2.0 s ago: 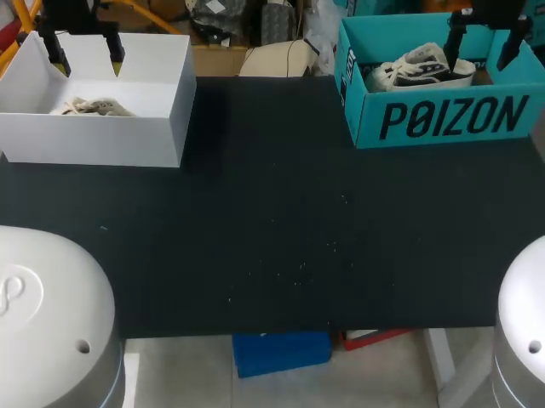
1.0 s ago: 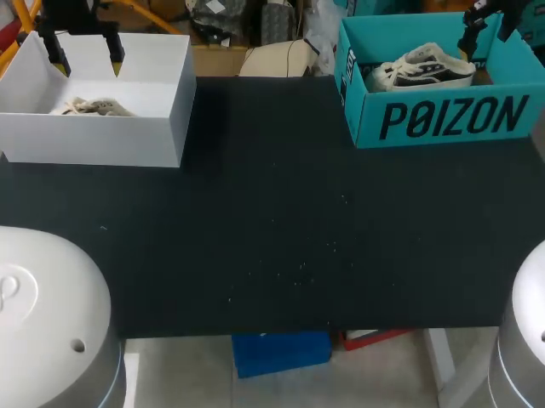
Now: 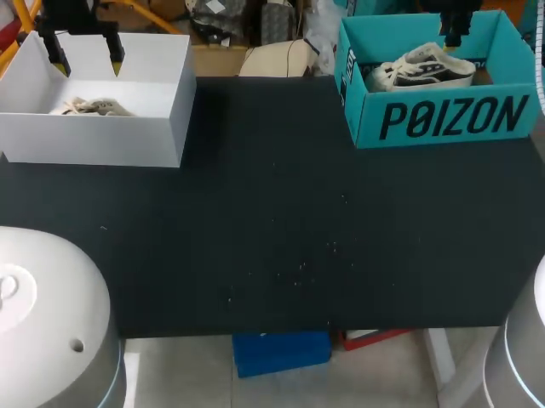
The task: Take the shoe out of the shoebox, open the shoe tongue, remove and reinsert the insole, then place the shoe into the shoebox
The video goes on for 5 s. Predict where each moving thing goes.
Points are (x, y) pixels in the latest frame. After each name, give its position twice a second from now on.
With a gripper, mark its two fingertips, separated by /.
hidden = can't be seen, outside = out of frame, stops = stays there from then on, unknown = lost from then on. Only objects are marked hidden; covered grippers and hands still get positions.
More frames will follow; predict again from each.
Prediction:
black and cream sneaker: (421, 73) (421, 73) (421, 73) (421, 73) (421, 73) (428, 68) (439, 60) (446, 45) (435, 22) (404, 28) (353, 74)
robot's right gripper: (445, 50)/(443, 37) (437, 59)/(433, 49) (438, 70)/(435, 61) (433, 77)/(431, 70) (429, 85)/(427, 79) (429, 84)/(429, 83) (445, 71)/(445, 71) (455, 47)/(455, 47) (440, 20)/(440, 19) (420, 24)/(420, 23) (352, 90)/(352, 90)

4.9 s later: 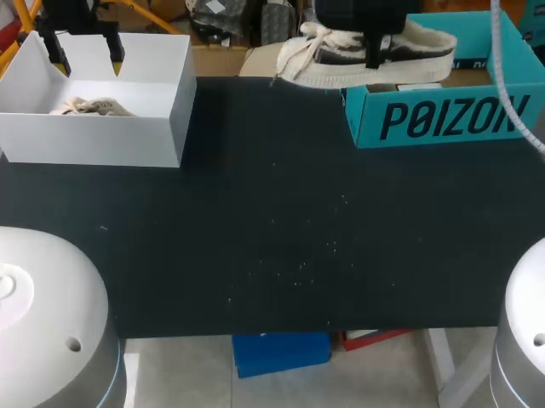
black and cream sneaker: (366, 56) (318, 123) (285, 173) (280, 186) (275, 199) (272, 205) stops
robot's right gripper: (371, 65)/(371, 64) (304, 156)/(305, 156) (280, 185)/(281, 184) (269, 210)/(269, 210) (273, 216)/(276, 198) (271, 197)/(275, 156) (299, 187)/(297, 149) (303, 188)/(301, 149) (309, 195)/(308, 158) (329, 201)/(329, 165) (331, 200)/(330, 167)

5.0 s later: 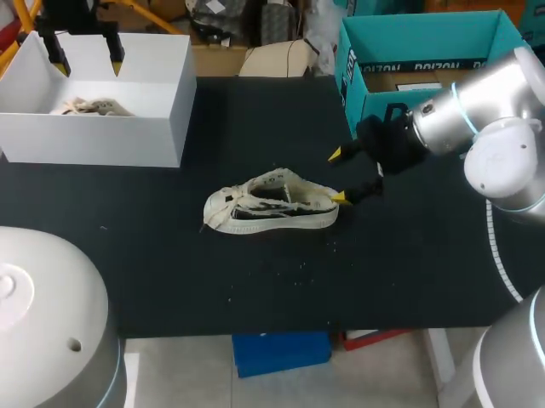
robot's left gripper: (69, 73)/(114, 73) (69, 73)/(114, 73) (69, 73)/(114, 73) (69, 73)/(114, 73) (69, 73)/(114, 73) (69, 73)/(114, 73) (70, 73)/(114, 74) (117, 89)/(163, 93) (147, 103)/(191, 109) (164, 114)/(210, 120) (228, 145)/(272, 154)
robot's right gripper: (331, 199)/(330, 167) (328, 208)/(326, 177) (320, 217)/(318, 187) (314, 225)/(312, 195) stops

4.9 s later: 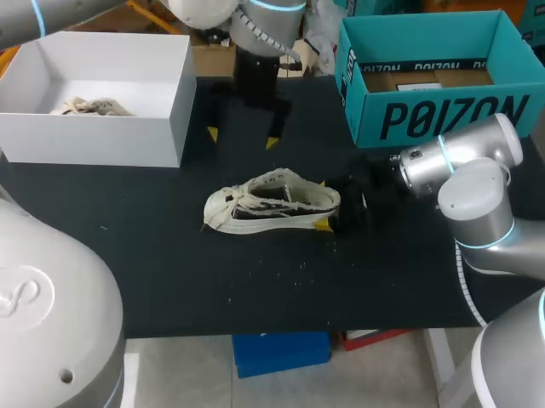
robot's left gripper: (218, 137)/(262, 146) (246, 154)/(288, 166) (256, 157)/(298, 171) (259, 183)/(298, 197) (259, 192)/(296, 206) (256, 189)/(286, 202) (268, 197)/(273, 199) (274, 187)/(275, 188) (246, 182)/(247, 182) (204, 192)/(222, 197) (176, 199)/(215, 207)

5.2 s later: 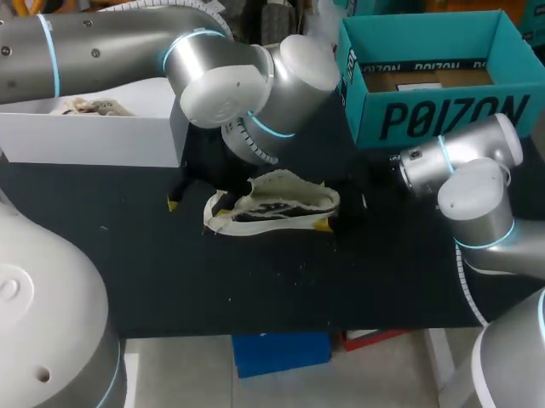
robot's left gripper: (172, 206)/(211, 212) (183, 194)/(221, 204) (237, 170)/(246, 174) (248, 171)/(248, 171) (258, 163)/(258, 163) (275, 175)/(275, 175) (280, 192)/(280, 192) (280, 196)/(280, 196) (284, 205)/(284, 205) (289, 214)/(289, 214) (292, 222)/(292, 222)

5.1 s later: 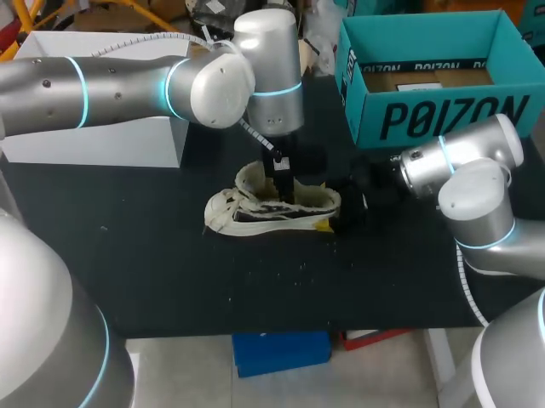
blue insole: hidden hidden hidden hidden hidden hidden hidden (283, 195) (286, 196) (291, 198) (295, 201)
robot's left gripper: (292, 222)/(292, 222) (289, 213)/(290, 223) (280, 213)/(282, 225) (280, 209)/(282, 220) (276, 202)/(279, 215) (277, 213)/(277, 215) (281, 210)/(281, 213) (277, 195)/(277, 196) (285, 202)/(285, 203) (297, 195)/(295, 212) (310, 190)/(309, 208)

